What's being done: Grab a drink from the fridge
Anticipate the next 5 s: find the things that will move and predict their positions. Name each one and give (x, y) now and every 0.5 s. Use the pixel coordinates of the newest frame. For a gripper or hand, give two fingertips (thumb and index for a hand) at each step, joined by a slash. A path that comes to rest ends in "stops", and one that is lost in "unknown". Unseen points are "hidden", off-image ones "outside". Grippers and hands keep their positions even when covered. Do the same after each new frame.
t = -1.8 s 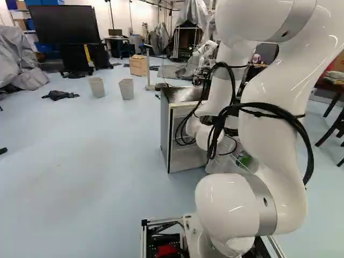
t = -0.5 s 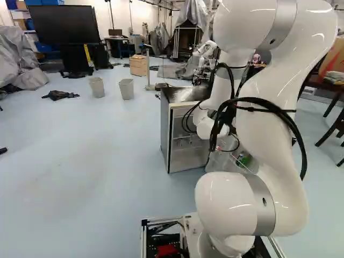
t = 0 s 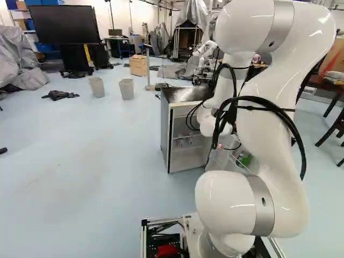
robot's right gripper: (235, 122)/(256, 133) (238, 123)/(258, 135) (238, 125)/(257, 137) (237, 125)/(256, 137) (239, 125)/(258, 137) (245, 128)/(253, 134) (246, 128)/(253, 133) (244, 127)/(252, 131) (243, 125)/(251, 129) (241, 121)/(249, 125) (235, 118)/(243, 121)

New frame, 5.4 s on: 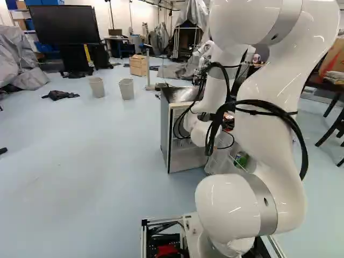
human hand: outside outside outside (1, 232)/(10, 255) (1, 190)/(10, 211) outside outside outside outside outside outside
robot's right gripper: (227, 116)/(235, 119) (216, 115)/(224, 117) (205, 114)/(213, 115) (195, 113)/(203, 114) (186, 111)/(194, 110) (182, 110)/(190, 109) (184, 109)/(191, 108) (186, 108)/(193, 107) (188, 101)/(196, 100) (190, 96)/(197, 95) (190, 93)/(197, 92)

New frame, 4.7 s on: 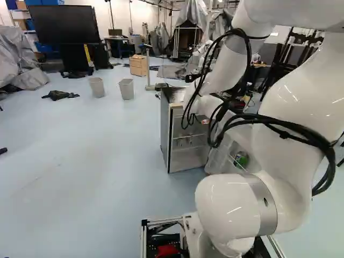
robot's right gripper: (190, 95)/(198, 94) (189, 91)/(197, 91) (188, 90)/(195, 89) (187, 88)/(194, 88) (186, 87)/(193, 87) (186, 89)/(193, 88) (186, 89)/(193, 89) (182, 90)/(197, 88) (183, 90)/(202, 89) (194, 93)/(215, 96) (206, 95)/(227, 102)

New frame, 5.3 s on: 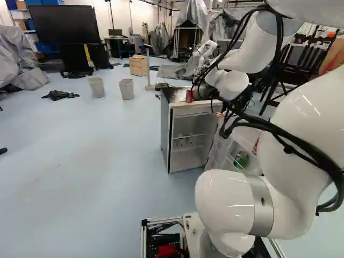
robot's right gripper: (211, 97)/(232, 106) (220, 94)/(241, 105) (228, 93)/(249, 106) (233, 94)/(254, 109) (244, 90)/(265, 107) (253, 92)/(274, 109) (258, 98)/(279, 114) (261, 102)/(281, 118) (261, 106)/(279, 122) (257, 112)/(274, 127) (252, 117)/(269, 132)

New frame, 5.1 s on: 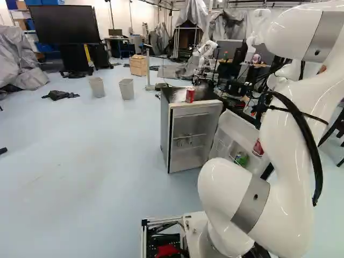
mini fridge door: (238, 150) (238, 150) (237, 151) (235, 151) (231, 152) (227, 153) (223, 154) (217, 155) (211, 155) (207, 154) (204, 154)
green soda can: (241, 160) (241, 160) (239, 160) (235, 160) (229, 160) (222, 159) (216, 158) (210, 157) hidden hidden hidden
red soda can: (259, 148) (259, 148) (257, 148) (252, 148) (242, 148) (233, 147) (225, 145) (219, 143) hidden hidden hidden
robot's right gripper: (252, 117)/(269, 133) (251, 118)/(267, 134) (249, 119)/(266, 135) (246, 119)/(263, 135) (242, 119)/(260, 135) (239, 119)/(256, 135) (236, 120)/(253, 135) (232, 120)/(250, 135) (229, 120)/(246, 135) (225, 120)/(243, 136) (221, 121)/(239, 136)

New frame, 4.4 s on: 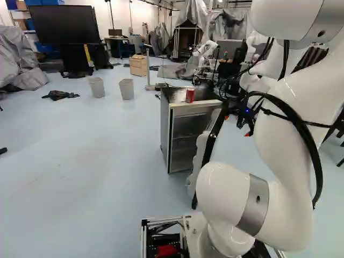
mini fridge door: (207, 154) (205, 154) (202, 153) (200, 152) (198, 150) (197, 148) (196, 146) (195, 144) stops
robot's right gripper: (226, 120)/(244, 136) (222, 121)/(240, 136) (218, 120)/(236, 135) (213, 120)/(231, 134) (208, 119)/(226, 133) (203, 119)/(221, 131) (198, 118)/(216, 130) (193, 117)/(212, 128) (190, 117)/(208, 128) (190, 121)/(211, 129) (191, 124)/(213, 128)

